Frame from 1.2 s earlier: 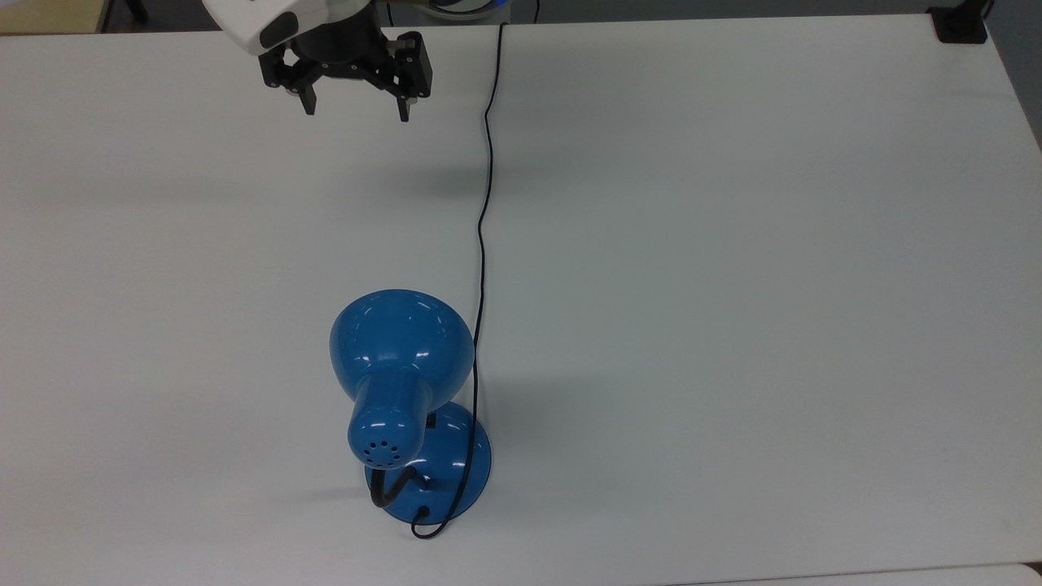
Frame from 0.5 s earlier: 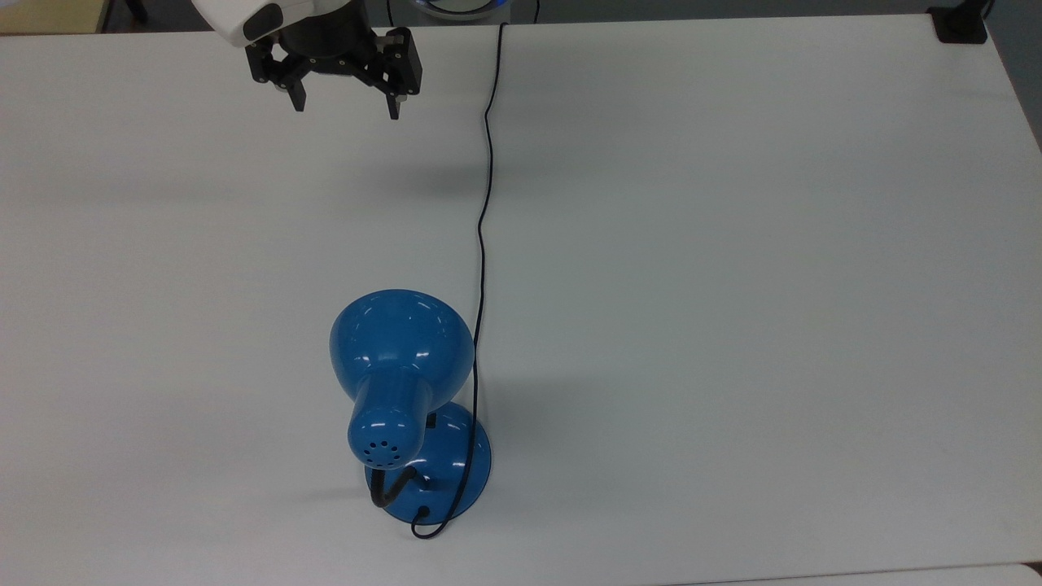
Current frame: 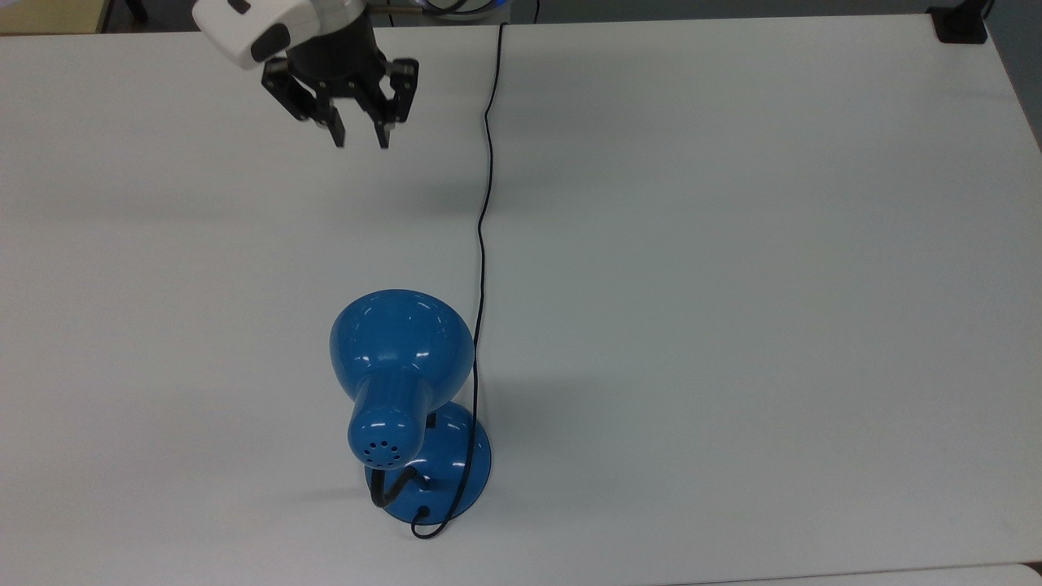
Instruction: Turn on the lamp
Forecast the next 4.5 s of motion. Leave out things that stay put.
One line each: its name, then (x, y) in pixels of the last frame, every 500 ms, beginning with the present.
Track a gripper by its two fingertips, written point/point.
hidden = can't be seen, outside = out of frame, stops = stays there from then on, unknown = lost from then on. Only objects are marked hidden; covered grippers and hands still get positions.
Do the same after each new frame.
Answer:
gripper: (344, 146)/(385, 145) (384, 234)/(385, 234) (419, 334)/(420, 334) (436, 398)/(437, 398) (433, 427)/(433, 427) (432, 428)/(433, 428) (433, 431)/(434, 431) (437, 405)/(438, 405) (387, 180)/(401, 180) (298, 96)/(378, 99)

